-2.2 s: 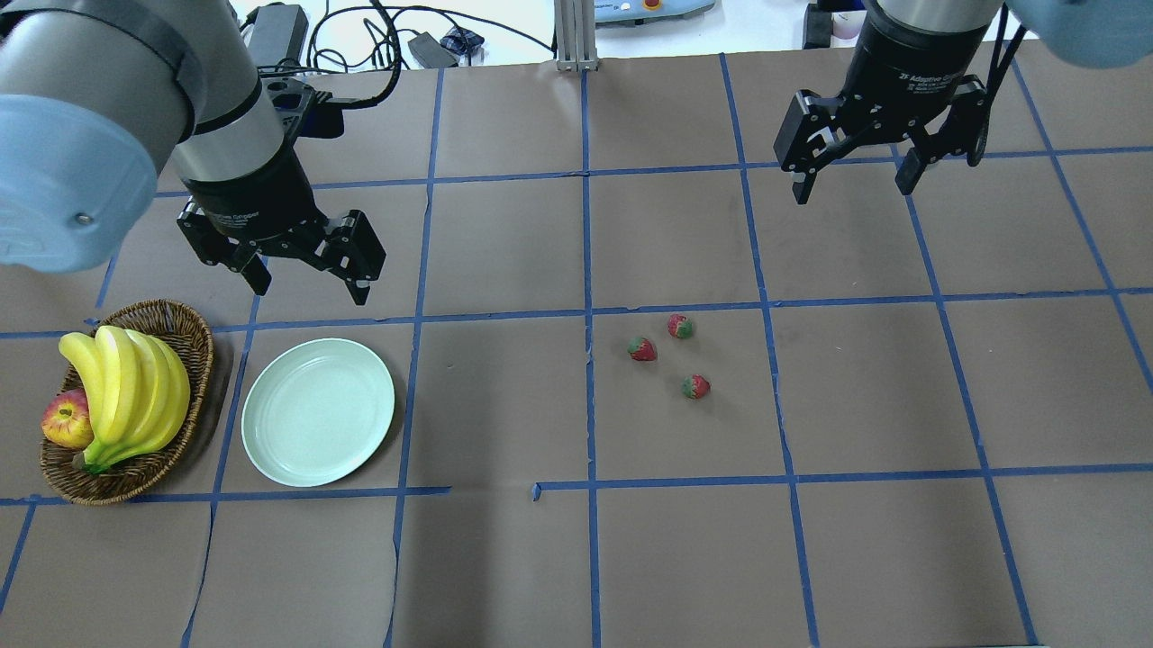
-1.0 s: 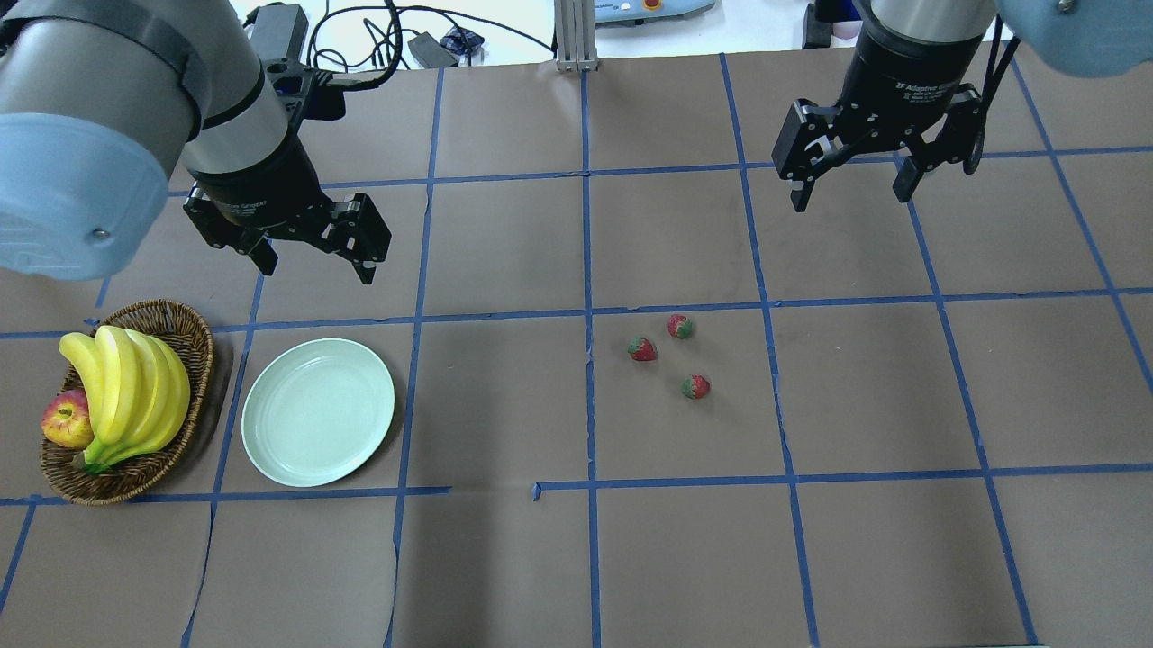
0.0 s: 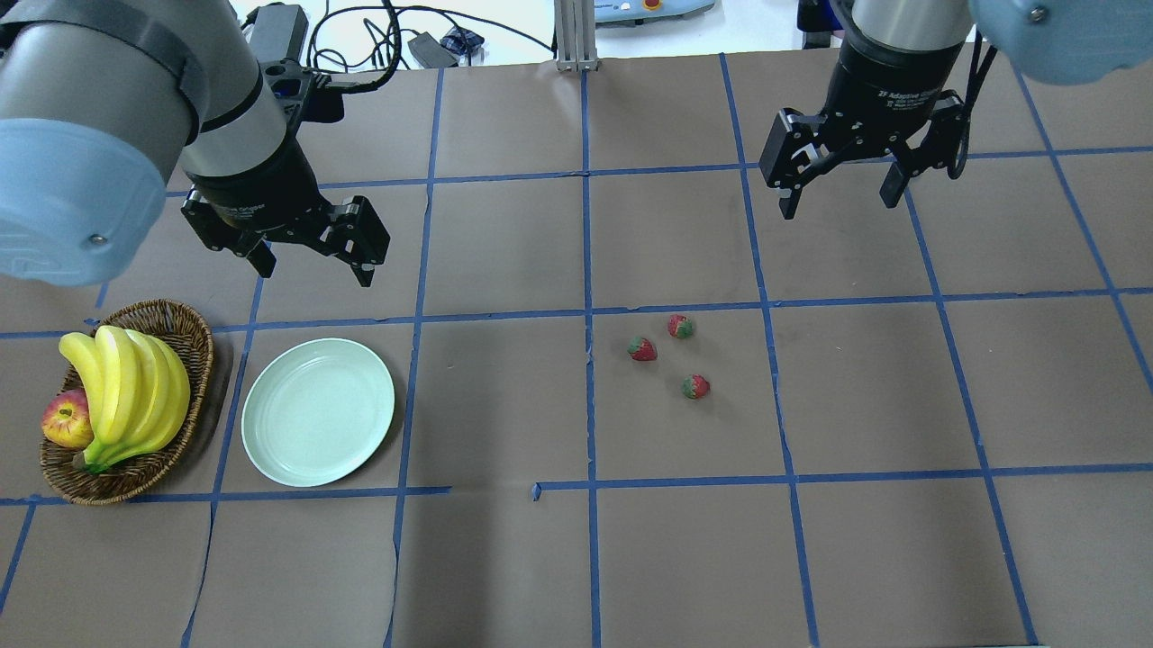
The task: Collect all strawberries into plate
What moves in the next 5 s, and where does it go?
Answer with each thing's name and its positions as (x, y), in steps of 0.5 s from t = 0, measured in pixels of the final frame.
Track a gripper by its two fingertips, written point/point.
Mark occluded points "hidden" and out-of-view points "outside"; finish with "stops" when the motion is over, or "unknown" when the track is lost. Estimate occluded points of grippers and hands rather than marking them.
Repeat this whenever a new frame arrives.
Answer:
robot's right gripper: (789, 212)/(882, 202) (788, 212)/(881, 201) (786, 213)/(879, 202) (785, 214)/(879, 203) (785, 214)/(878, 203) (783, 220)/(874, 209) (737, 251)/(818, 238) (692, 293)/(762, 280) (673, 310)/(737, 299) (670, 323)/(730, 313) (669, 329)/(726, 319)

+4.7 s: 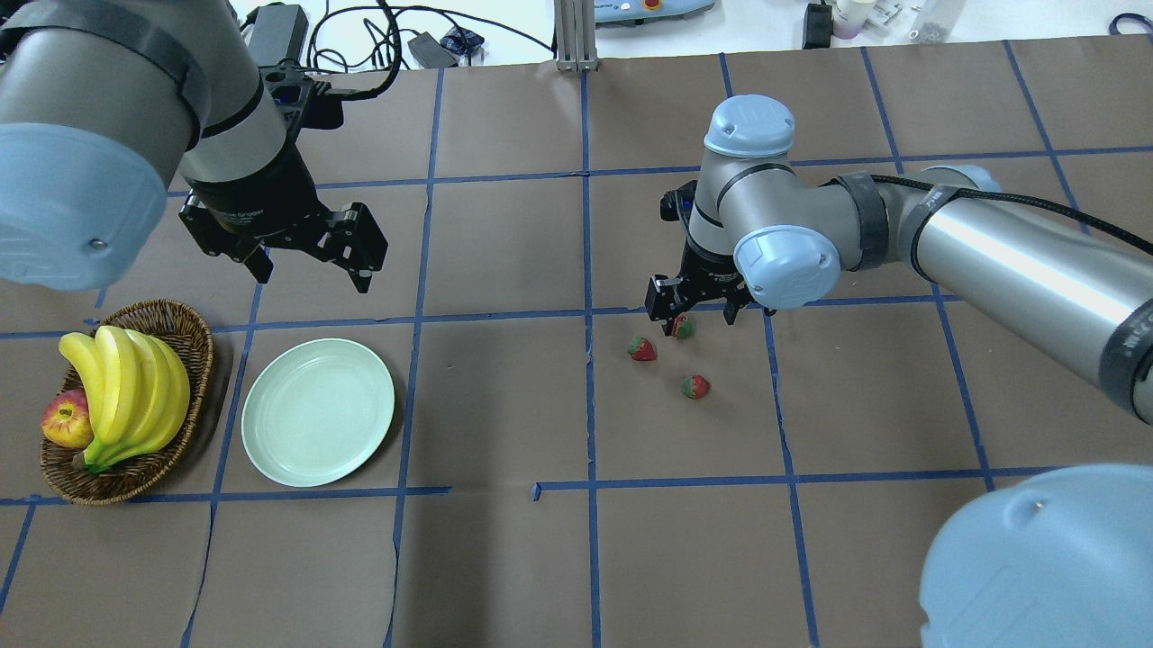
red strawberry: (679, 326) (679, 326) (682, 326) (688, 321) (675, 307) (624, 299) (577, 295) (552, 320) (546, 337) stops
robot's left gripper: (272, 277)/(363, 285) (275, 284)/(365, 291) (275, 285)/(365, 293) (274, 285)/(364, 293) (272, 283)/(362, 291) (257, 273)/(349, 281) (245, 270)/(338, 276) stops
robot's right gripper: (670, 328)/(727, 318) (666, 328)/(722, 319) (667, 331)/(717, 323) (683, 330)/(704, 327) (693, 295)/(715, 291) (647, 269)/(671, 266) (566, 306)/(590, 304) (540, 333)/(563, 330) (536, 349)/(559, 346) (527, 359)/(576, 352) (541, 341)/(606, 325)

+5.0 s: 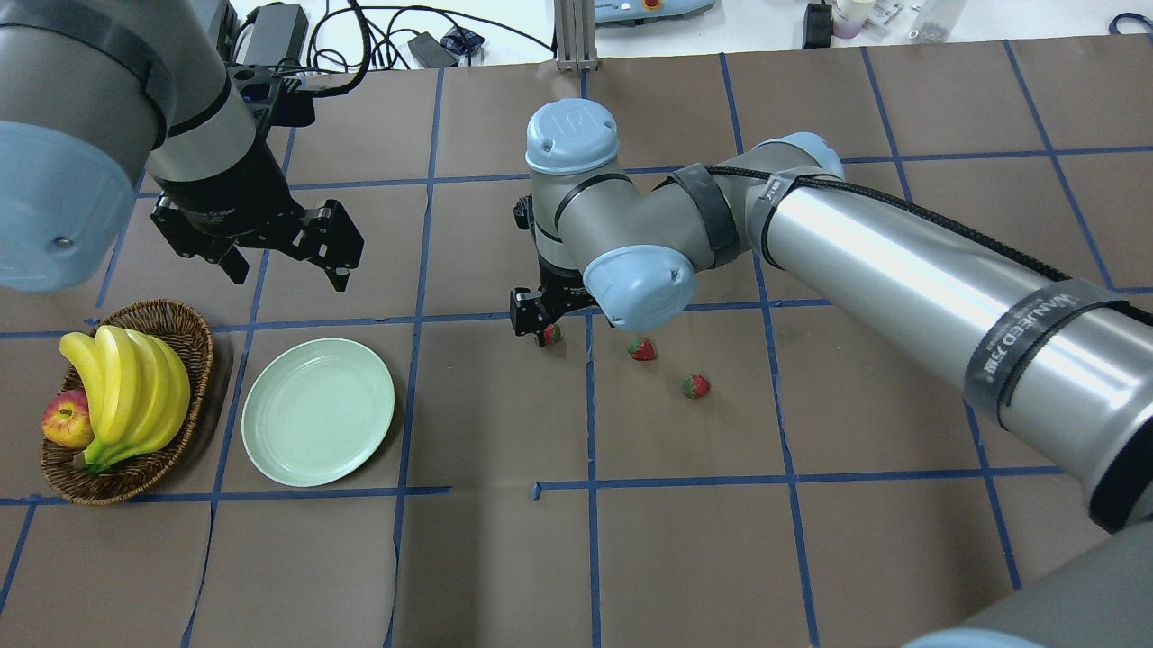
red strawberry: (641, 349) (641, 349) (641, 349) (641, 349) (641, 351) (636, 337) (606, 348) (571, 380) (561, 386) stops
robot's right gripper: (544, 341)/(609, 324) (593, 350)/(649, 318) (619, 365)/(670, 329) (623, 373)/(669, 340) (639, 366)/(655, 355) (635, 349)/(653, 339) (608, 362)/(628, 353) (572, 395)/(592, 386) (558, 402)/(577, 394) (543, 396)/(587, 378) (579, 376)/(644, 351)

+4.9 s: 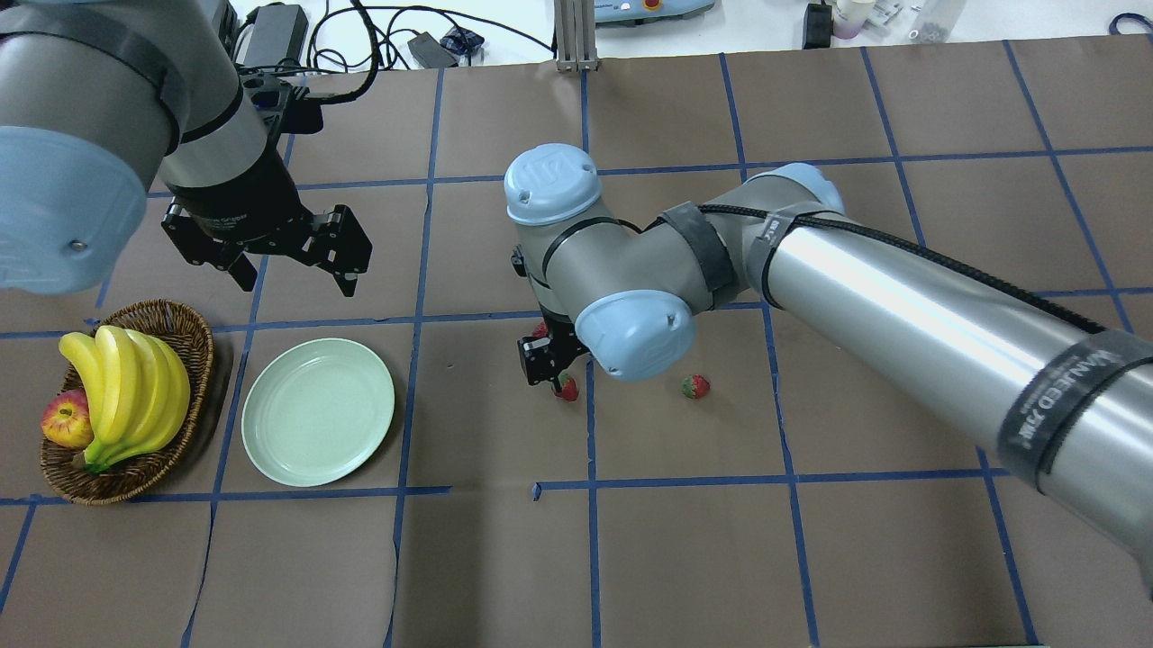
red strawberry: (695, 385) (695, 385) (695, 385) (695, 385) (695, 385) (699, 376) (699, 365) (660, 352) (615, 338) (570, 325) hidden
robot's left gripper: (257, 285)/(349, 289) (256, 285)/(348, 289) (256, 286)/(348, 290) (256, 286)/(348, 290) (257, 287)/(349, 291) (258, 291)/(350, 295) (259, 293)/(350, 296) (260, 294)/(351, 298) (260, 293)/(351, 296) (241, 282)/(334, 285) (230, 279)/(324, 281)
robot's right gripper: (562, 385)/(627, 359) (633, 362)/(700, 344) (661, 383)/(727, 368) (667, 402)/(731, 387) (673, 406)/(729, 391) (692, 392)/(717, 384) (693, 385)/(717, 378) (691, 352)/(715, 344) (650, 315)/(675, 309) (571, 328)/(597, 322) (515, 353)/(541, 346)

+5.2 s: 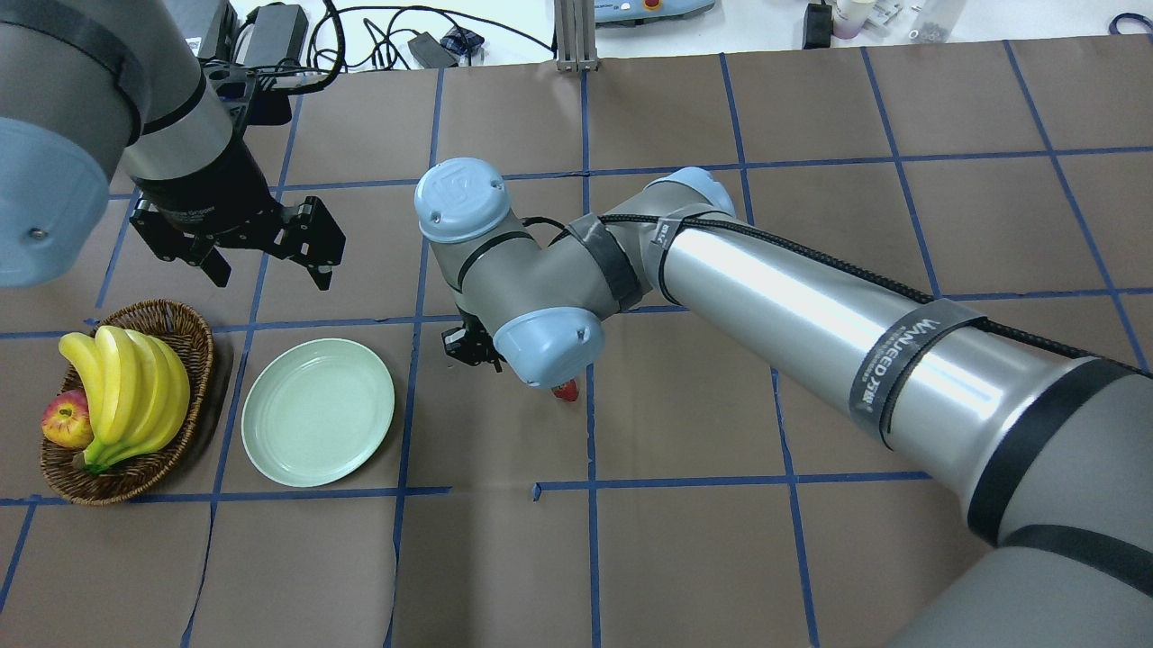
robot's left gripper: (231, 281)/(324, 282) (233, 283)/(326, 285) (234, 284)/(327, 286) (254, 289)/(347, 287) (327, 302)/(412, 300) (384, 324)/(456, 319) (413, 338)/(477, 330) (430, 351)/(484, 342) (438, 355)/(483, 347) (441, 365)/(479, 358) (446, 368)/(468, 363)
robot's right gripper: (504, 364)/(529, 357) (496, 376)/(521, 368) (485, 359)/(551, 341) (603, 309)/(677, 292) (731, 273)/(811, 256) (774, 256)/(856, 241) (793, 256)/(874, 244) (791, 273)/(871, 261) (788, 278)/(868, 266) (784, 286)/(861, 275) (784, 286)/(862, 275)

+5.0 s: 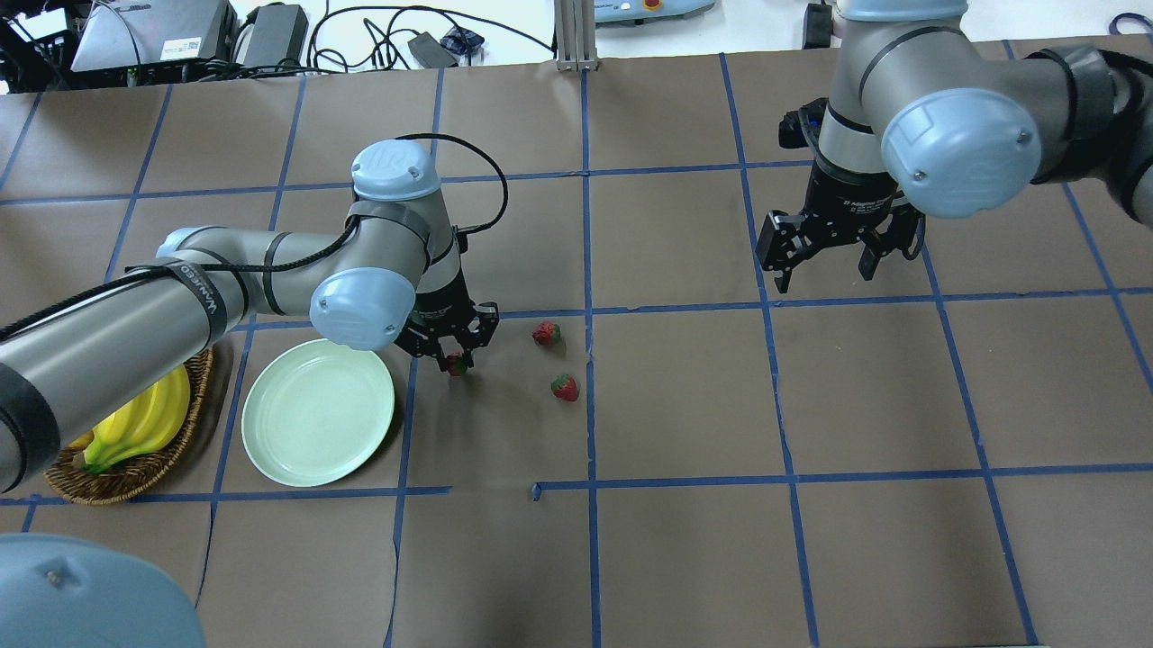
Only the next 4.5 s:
red strawberry: (456, 364) (407, 334) (342, 351) (313, 382) (318, 386) stops
robot's left gripper: (445, 366)/(467, 362) (396, 332)/(421, 332) (329, 356)/(354, 360) (298, 387)/(323, 390) (286, 378)/(336, 386) (310, 321)/(379, 327) (397, 309)/(463, 294) (439, 311)/(500, 286) (473, 317)/(529, 287) (499, 338)/(551, 304)
robot's right gripper: (785, 286)/(862, 274) (785, 285)/(862, 272) (785, 283)/(862, 271) (785, 284)/(863, 272) (784, 286)/(862, 275) (783, 286)/(861, 275) (782, 286)/(859, 275) (801, 252)/(886, 239) (822, 229)/(916, 214) (820, 234)/(913, 220)

